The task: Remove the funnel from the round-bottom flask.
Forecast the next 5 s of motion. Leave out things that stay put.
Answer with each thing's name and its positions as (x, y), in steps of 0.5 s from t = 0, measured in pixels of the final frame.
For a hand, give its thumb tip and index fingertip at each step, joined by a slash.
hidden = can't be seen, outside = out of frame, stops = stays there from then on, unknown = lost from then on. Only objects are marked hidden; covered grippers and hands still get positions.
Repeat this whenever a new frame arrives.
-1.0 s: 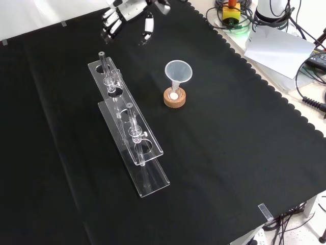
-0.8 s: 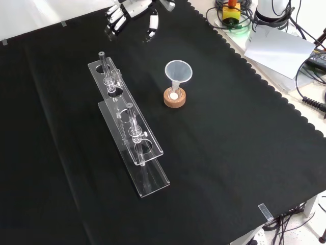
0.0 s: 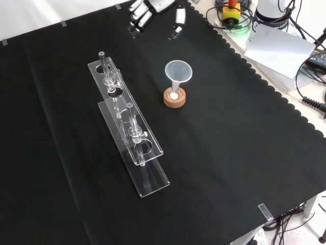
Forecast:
white five-fingered robot hand: (172, 38)/(135, 37) (192, 44)/(152, 44) (200, 52)/(158, 55) (202, 60)/(161, 65) (203, 68)/(164, 73) (202, 71)/(164, 79) (202, 73)/(163, 80) (201, 77)/(164, 84) (199, 77)/(163, 85) (196, 77)/(163, 83) (195, 76)/(165, 79)

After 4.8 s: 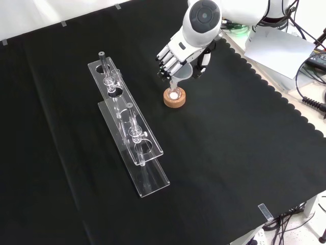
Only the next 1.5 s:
translucent plastic funnel: (180, 72) (181, 70) (181, 66) (180, 56)
white five-fingered robot hand: (195, 77)/(165, 81) (196, 74)/(165, 77) (196, 70)/(165, 74) (196, 60)/(164, 64)

